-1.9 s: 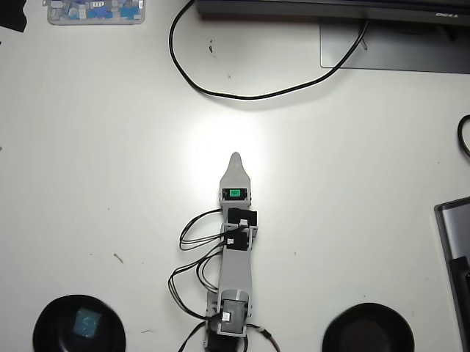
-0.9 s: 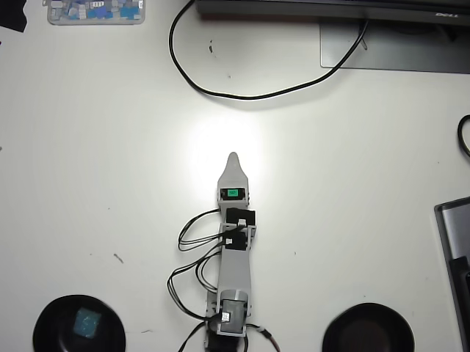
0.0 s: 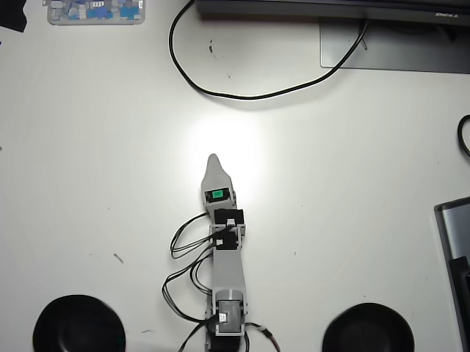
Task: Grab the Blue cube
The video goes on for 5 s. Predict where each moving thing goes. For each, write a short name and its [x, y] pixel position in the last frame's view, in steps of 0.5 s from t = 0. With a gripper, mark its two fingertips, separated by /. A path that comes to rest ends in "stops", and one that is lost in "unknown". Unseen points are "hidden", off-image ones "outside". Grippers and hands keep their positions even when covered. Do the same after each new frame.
blue-green cube: hidden [294, 207] [288, 197] [288, 197] [288, 197] [288, 197] [289, 197] [275, 192] [258, 185] [206, 202] [146, 224]
grey robot gripper: [213, 154]/[214, 158] [197, 165]/[208, 178] [199, 182]/[230, 193] [238, 181]/[275, 194] [270, 189]/[305, 209] [272, 182]/[307, 200] [272, 185]/[305, 203] [259, 181]/[290, 195] [243, 174]/[271, 185] [192, 197]/[217, 197] [132, 228]/[154, 214]

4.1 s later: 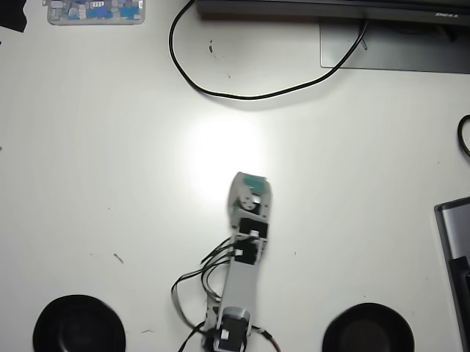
blue-green cube: [254, 184] [194, 206] [134, 229] [80, 259] [63, 307] hidden hidden hidden [95, 331] stops
grey robot gripper: [240, 173]/[267, 183] [180, 203]/[204, 200] [121, 234]/[141, 218] [68, 270]/[84, 244] [56, 321]/[63, 295] [66, 340]/[67, 316] [70, 336]/[73, 311] [65, 296]/[82, 268] [76, 256]/[101, 227] [147, 210]/[160, 197] [219, 164]/[220, 166]

